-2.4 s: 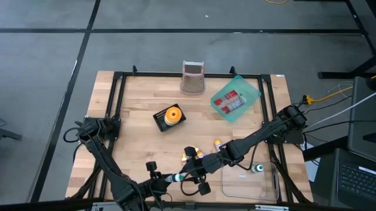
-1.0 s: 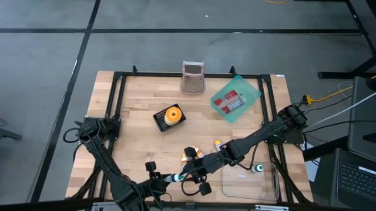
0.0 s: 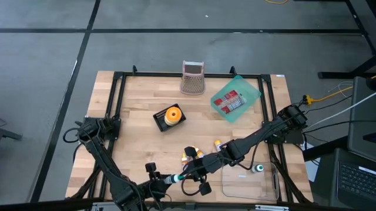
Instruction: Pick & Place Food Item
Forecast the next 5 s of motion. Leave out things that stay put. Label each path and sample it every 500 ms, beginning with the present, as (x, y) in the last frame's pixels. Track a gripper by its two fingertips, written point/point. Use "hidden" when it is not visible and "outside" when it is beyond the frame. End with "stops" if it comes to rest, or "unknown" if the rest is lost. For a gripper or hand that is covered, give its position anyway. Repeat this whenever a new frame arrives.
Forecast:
green bottle with white label: (173, 179) (173, 180) (169, 169) (157, 152) hidden hidden hidden hidden hidden (145, 159) (155, 172)
robot's left gripper: (172, 175)/(173, 181) (169, 184)/(171, 196) (168, 185)/(170, 197) (157, 163)/(162, 172) (162, 146)/(164, 154) (163, 150)/(163, 158) (160, 146)/(160, 155) (158, 148)/(159, 156) (166, 145)/(167, 148) (152, 157)/(153, 161) (162, 167)/(164, 171)
robot's right gripper: (180, 179)/(179, 178) (181, 179)/(180, 177) (180, 178)/(180, 178) (181, 181)/(179, 175) (183, 186)/(180, 178) (187, 189)/(184, 182) (187, 189)/(184, 182) (187, 189)/(184, 181) (188, 191)/(184, 183) (181, 195)/(178, 185) (176, 189)/(173, 180)

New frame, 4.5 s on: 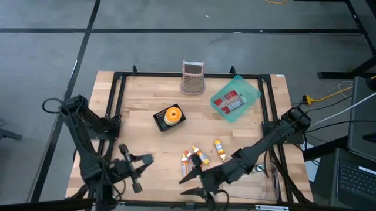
green bottle with white label: (145, 159) (155, 172) hidden hidden hidden hidden (169, 208) (170, 203) (170, 200) stops
robot's left gripper: (152, 157)/(153, 161) (162, 167)/(164, 171) (175, 178)/(176, 183) outside outside outside outside (170, 205)/(168, 208) (170, 204)/(168, 207) (174, 198)/(171, 201) (174, 201)/(171, 204)
robot's right gripper: (181, 195)/(178, 185) (176, 189)/(173, 180) (174, 190)/(171, 181) (174, 189)/(172, 179) (189, 210)/(186, 200) (187, 209)/(185, 200) (186, 207)/(185, 199) (182, 201)/(182, 188) outside/(186, 199) (187, 209)/(186, 198) (186, 209)/(185, 197)

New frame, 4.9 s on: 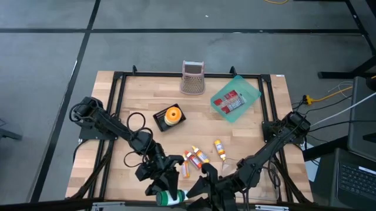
green bottle with white label: (172, 198) (170, 204) (170, 205) (175, 209) stops
robot's left gripper: (175, 200)/(172, 203) (169, 209)/outside (173, 209)/outside outside outside (180, 210)/outside (184, 208)/outside outside outside (183, 210)/outside outside
robot's right gripper: (186, 209)/(185, 197) outside/(185, 201) outside/(183, 204) (186, 210)/(179, 198) outside/(182, 205) outside/(180, 206) outside/(180, 206) outside outside/(181, 207) stops

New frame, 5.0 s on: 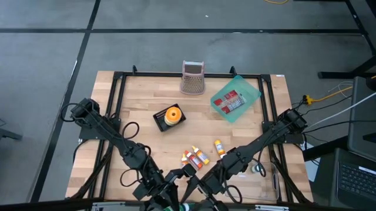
green bottle with white label: (177, 209) (178, 207) (181, 208) (183, 209) (186, 204) (190, 176) hidden hidden hidden hidden hidden
clear plastic container: (250, 181) (250, 181) (250, 181) (250, 181) (250, 181) (250, 181) (250, 181) (250, 181) (250, 178) (253, 168) (253, 175)
robot's left gripper: outside outside outside outside (178, 206)/outside (169, 195)/(167, 209) (177, 186)/(177, 198) (179, 188)/(178, 200) stops
robot's right gripper: outside/(180, 206) outside/(180, 205) outside/(180, 205) outside/(180, 206) outside/(184, 210) (193, 180)/(191, 173) (229, 164)/(229, 159) (254, 168)/(256, 163) (257, 165)/(259, 160) (250, 161)/(252, 157) (251, 166)/(254, 161)

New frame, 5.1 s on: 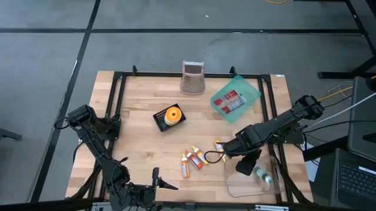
robot's left gripper: (178, 190)/(177, 202) (178, 190)/(177, 202) (178, 191)/(177, 204) (178, 191)/(177, 204) (178, 191)/(177, 204) (178, 192)/(176, 205) (178, 192)/(176, 205) (178, 192)/(176, 205) (178, 193)/(176, 206) (178, 199)/outside (175, 207)/outside
robot's right gripper: (252, 167)/(254, 163) (252, 167)/(254, 163) (250, 169)/(252, 164) (250, 169)/(252, 165) (250, 168)/(252, 164) (250, 168)/(251, 165) (249, 169)/(251, 165) (247, 172)/(251, 162) (250, 167)/(254, 158) (269, 180)/(278, 173) (261, 182)/(271, 177)

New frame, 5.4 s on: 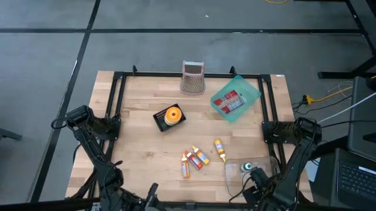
orange bottle with white label: (185, 166) (185, 166) (185, 166) (185, 166) (185, 166) (185, 166) (185, 166) (185, 166) (185, 166) (184, 170) (182, 174)
robot's left gripper: outside outside outside outside outside outside outside (183, 181)/(181, 191) (187, 150)/(191, 157) (179, 153)/(185, 157) (184, 156)/(191, 159)
robot's right gripper: (256, 190)/(265, 185) (255, 190)/(263, 186) (260, 189)/(267, 185) (263, 188)/(270, 184) (266, 187)/(272, 184) (263, 189)/(269, 186) (241, 193)/(246, 189) (210, 193)/(213, 183) (198, 182)/(202, 173) (200, 181)/(202, 172) (203, 187)/(204, 178)

